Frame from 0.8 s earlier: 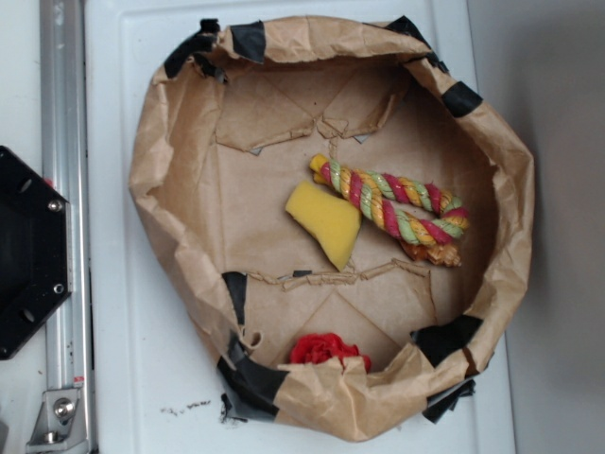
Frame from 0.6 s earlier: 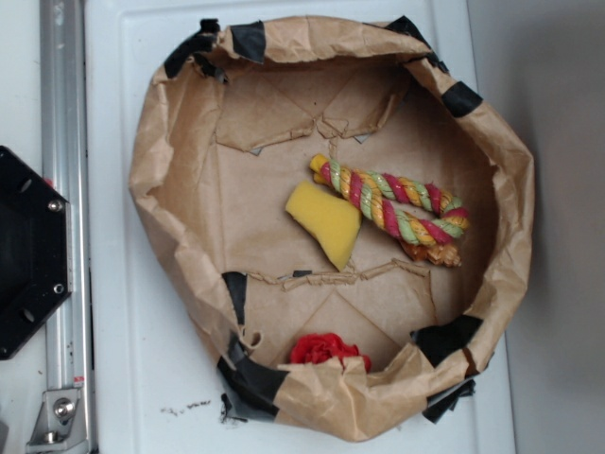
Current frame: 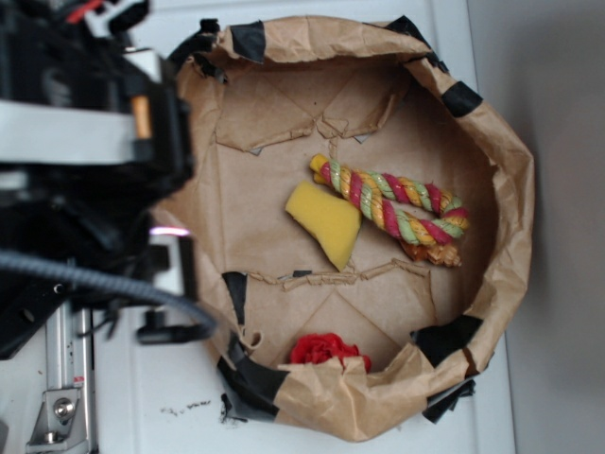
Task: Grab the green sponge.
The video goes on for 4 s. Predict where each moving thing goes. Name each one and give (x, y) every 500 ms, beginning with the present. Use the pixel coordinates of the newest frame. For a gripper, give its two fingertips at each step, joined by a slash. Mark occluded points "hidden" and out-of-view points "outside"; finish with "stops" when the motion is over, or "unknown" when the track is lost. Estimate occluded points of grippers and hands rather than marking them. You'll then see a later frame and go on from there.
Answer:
multicolored twisted rope: (395, 201) (395, 201) (399, 203) (404, 204) (405, 205) (405, 206) (405, 206) (407, 206) (411, 206)
black robot gripper: (156, 80)/(175, 251) (254, 132)/(254, 262) (296, 158)/(286, 268) (325, 187)/(315, 259) (340, 172)/(329, 249) (331, 158)/(311, 241) (310, 163)/(282, 244) (310, 174)/(288, 249) (321, 182)/(309, 247)

